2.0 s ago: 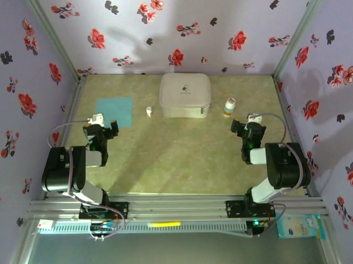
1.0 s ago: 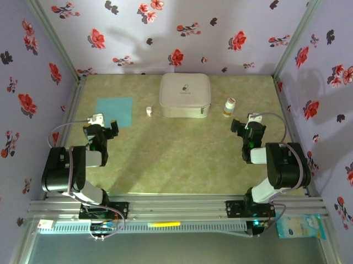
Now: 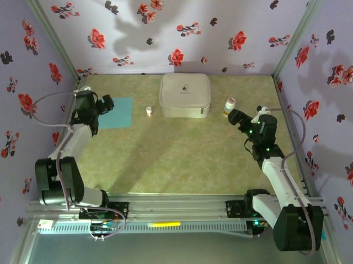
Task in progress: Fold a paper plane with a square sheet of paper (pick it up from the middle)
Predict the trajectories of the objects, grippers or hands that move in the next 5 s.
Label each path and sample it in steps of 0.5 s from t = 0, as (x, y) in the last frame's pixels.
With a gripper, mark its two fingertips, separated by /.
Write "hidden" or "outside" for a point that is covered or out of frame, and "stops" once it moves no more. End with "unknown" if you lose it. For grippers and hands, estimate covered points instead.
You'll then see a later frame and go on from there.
light blue paper sheet: (114, 112) (114, 112) (115, 116) (116, 119) (126, 137) (140, 148) (150, 153) (155, 153) (159, 153) stops
robot's left gripper: (88, 107)/(106, 99) (107, 109)/(123, 102) (114, 115)/(129, 108) (117, 123)/(133, 115) (125, 142)/(141, 134) (146, 153)/(163, 147) (143, 149)/(161, 144) (135, 151)/(154, 150) (143, 153)/(162, 153) (157, 150)/(176, 150) (154, 145)/(173, 146)
robot's right gripper: (233, 111)/(247, 119) (192, 126)/(205, 130) (183, 129)/(196, 133) (186, 130)/(200, 135) (191, 132)/(205, 138) (195, 137)/(209, 145) (191, 138)/(205, 146) (187, 137)/(201, 144) (189, 136)/(203, 143) (196, 135)/(212, 143) (193, 139)/(208, 147)

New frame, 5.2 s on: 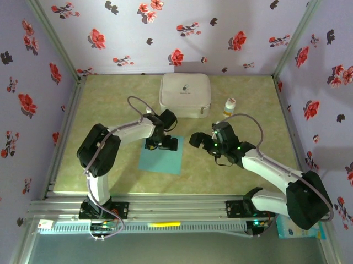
light blue paper sheet: (161, 153) (161, 153) (161, 153) (161, 153) (161, 153) (161, 153) (162, 153) (163, 152) (167, 152) (178, 149) (197, 142)
robot's left gripper: (155, 147)/(172, 149) (154, 148)/(172, 150) (154, 150)/(172, 151) (154, 149)/(172, 151) (152, 150)/(170, 151) (153, 150)/(171, 152) (153, 150)/(171, 152) (157, 150)/(169, 151) (163, 150)/(170, 150) (176, 146)/(182, 145) (193, 141)/(198, 139)
robot's right gripper: (192, 140)/(206, 148) (190, 141)/(205, 148) (190, 142)/(205, 149) (190, 142)/(205, 149) (190, 142)/(205, 149) (190, 142)/(204, 149) (190, 143)/(205, 150) (191, 143)/(206, 150) (195, 142)/(210, 150) (209, 137)/(226, 144) (224, 132)/(239, 140)

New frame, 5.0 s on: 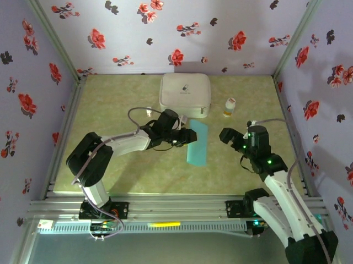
light blue paper sheet: (197, 142) (192, 147) (187, 151) (185, 151) stops
robot's left gripper: (193, 141)/(198, 139) (188, 151)/(192, 148) (180, 151)/(187, 148) (174, 149)/(183, 147) (171, 151)/(179, 149) stops
robot's right gripper: (223, 132)/(239, 141) (207, 137)/(217, 146) (200, 143)/(211, 150) (198, 143)/(208, 150) (197, 145)/(206, 150) (198, 146)/(204, 150) (196, 148)/(198, 150) (195, 151)/(196, 151) (197, 148)/(198, 149) stops

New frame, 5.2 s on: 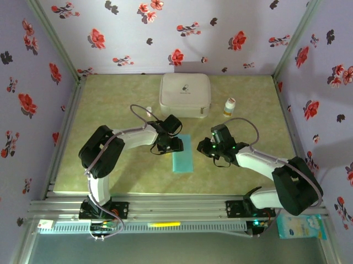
robot's left gripper: (170, 152)/(179, 150) (169, 152)/(179, 150) (169, 152)/(180, 150) (169, 152)/(180, 150) (169, 152)/(180, 150) (169, 152)/(180, 150) (169, 152)/(180, 150) (169, 152)/(180, 150) (167, 143)/(176, 140) (180, 143)/(180, 143) (179, 147)/(179, 147)
robot's right gripper: (198, 148)/(200, 148) (198, 148)/(200, 148) (198, 148)/(200, 149) (198, 149)/(199, 150) (197, 150)/(198, 150) (195, 151)/(195, 151) (188, 148)/(188, 148) stops

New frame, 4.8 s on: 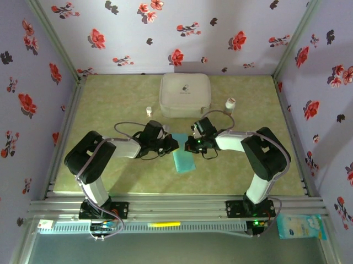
robot's left gripper: (179, 147)/(179, 146) (177, 150)/(177, 150) (175, 152)/(175, 152) (180, 147)/(180, 147) (177, 157)/(177, 157) (177, 155)/(177, 155) (177, 161)/(177, 161) (175, 162)/(175, 162) (180, 163)/(180, 162) (178, 167)/(179, 166) (182, 161)/(184, 161)

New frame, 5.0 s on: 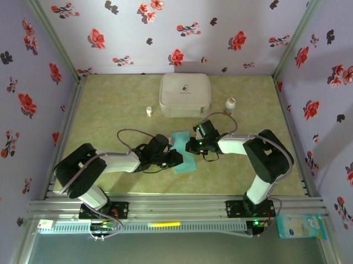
robot's left gripper: (182, 161)/(184, 161) (179, 169)/(179, 169) (176, 174)/(177, 174) (172, 145)/(174, 145) (175, 147)/(176, 146) (175, 145)/(176, 144) (174, 144)/(175, 144) (173, 135)/(173, 135) (173, 139)/(173, 139) (174, 134)/(175, 134) (174, 143)/(175, 143)

